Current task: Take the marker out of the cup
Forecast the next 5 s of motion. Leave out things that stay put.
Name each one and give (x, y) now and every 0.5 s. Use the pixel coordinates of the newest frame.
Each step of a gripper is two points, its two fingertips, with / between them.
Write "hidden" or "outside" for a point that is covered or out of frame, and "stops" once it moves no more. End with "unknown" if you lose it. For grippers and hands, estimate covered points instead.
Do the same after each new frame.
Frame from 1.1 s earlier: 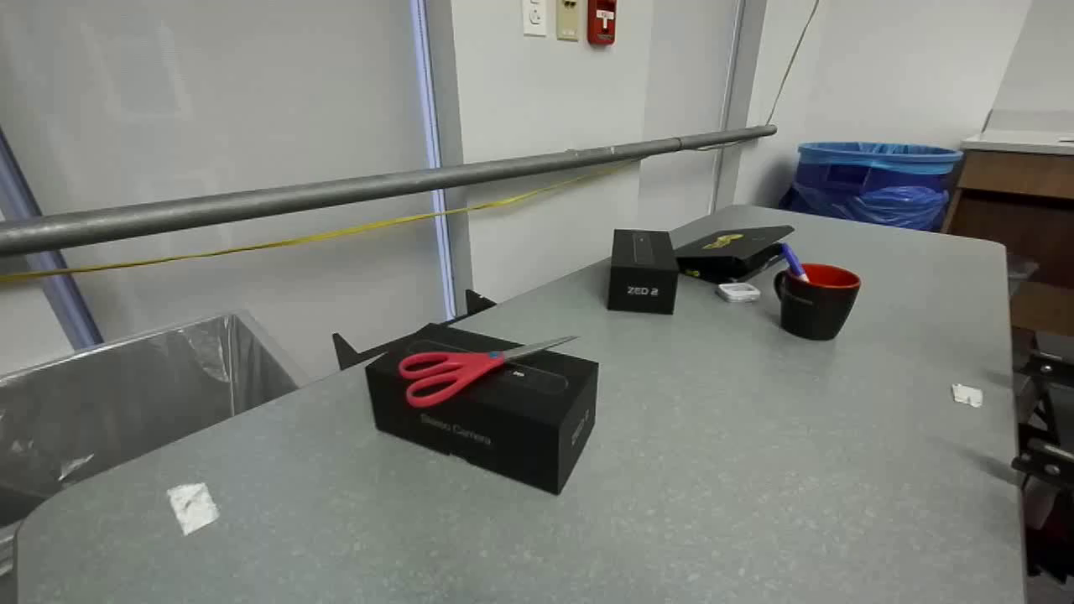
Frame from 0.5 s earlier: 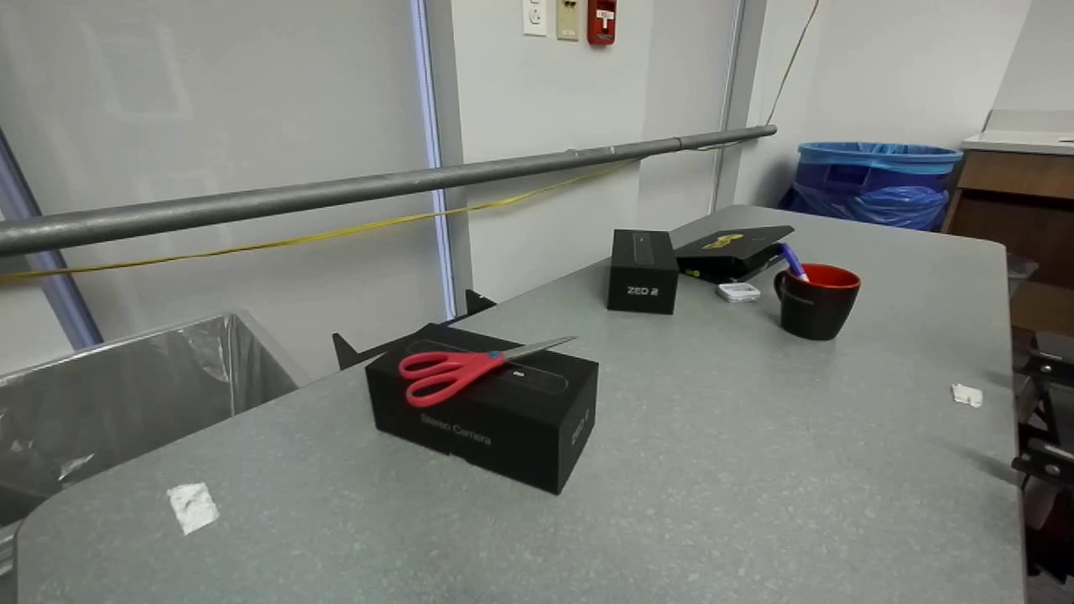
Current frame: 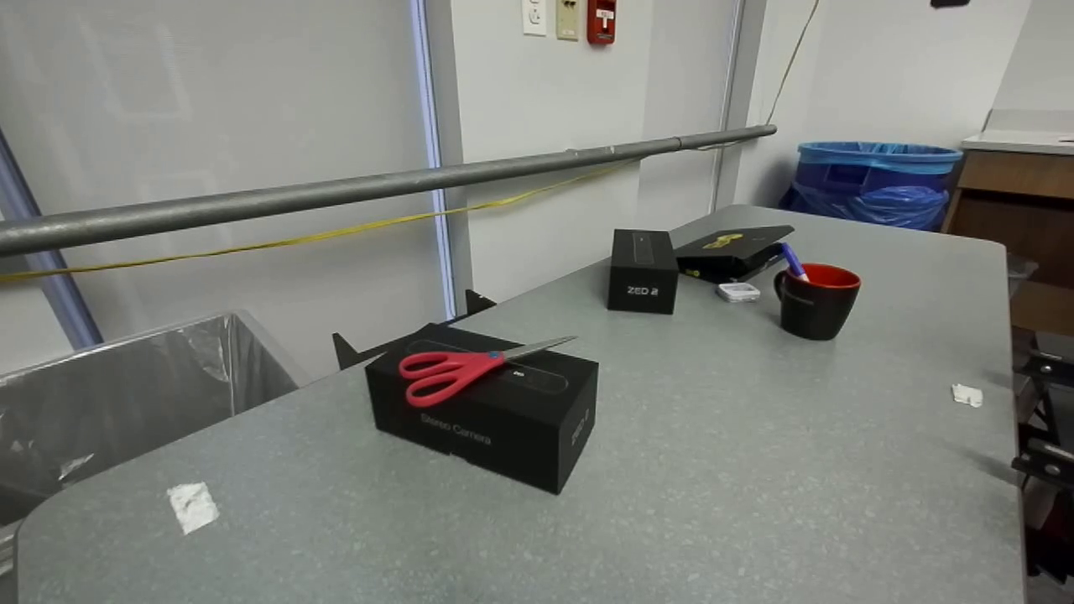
blue-capped marker: (804, 284) (804, 284) (804, 284) (804, 284) (804, 284) (804, 284) (804, 284) (804, 284) (804, 284) (807, 282) (813, 257)
gripper: (949, 4)/outside (928, 79)/(915, 62) (927, 79)/(915, 64) (904, 150)/(884, 157) (869, 198)/(837, 209) (867, 204)/(833, 216) (847, 232)/(808, 249) (821, 233)/(780, 248) (807, 245)/(772, 258) (791, 258)/(780, 262) (787, 243)/(780, 245)

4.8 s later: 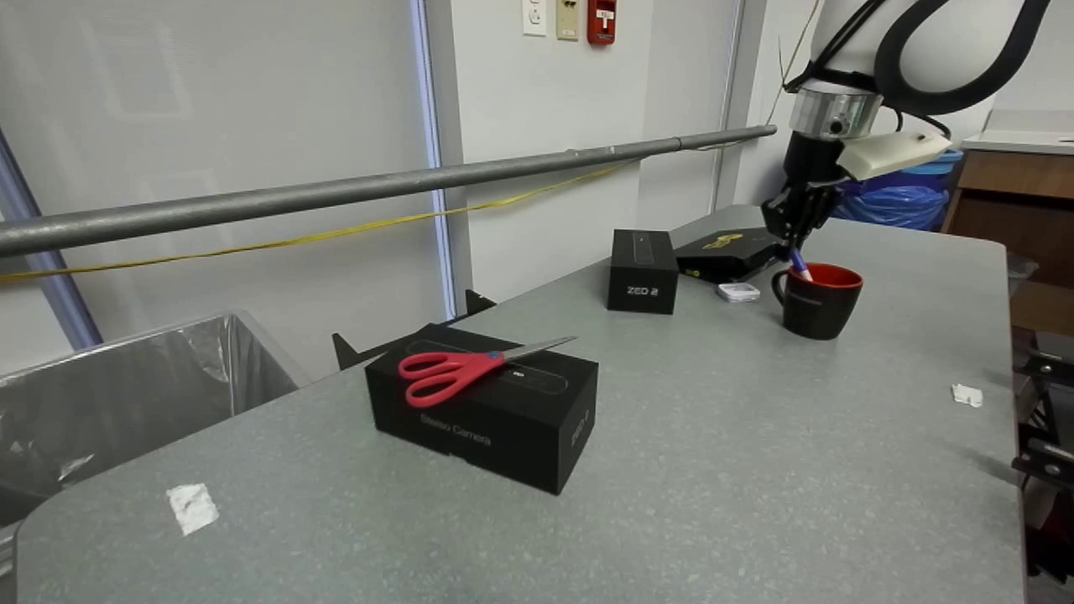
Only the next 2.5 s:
blue-capped marker: (809, 280) (820, 222) (848, 258) (824, 325) (788, 356) (760, 383)
gripper: (788, 256)/(781, 258) (801, 195)/(794, 196) (817, 200)/(813, 200) (779, 292)/(776, 294) (739, 328)/(735, 331) (722, 331)/(713, 341)

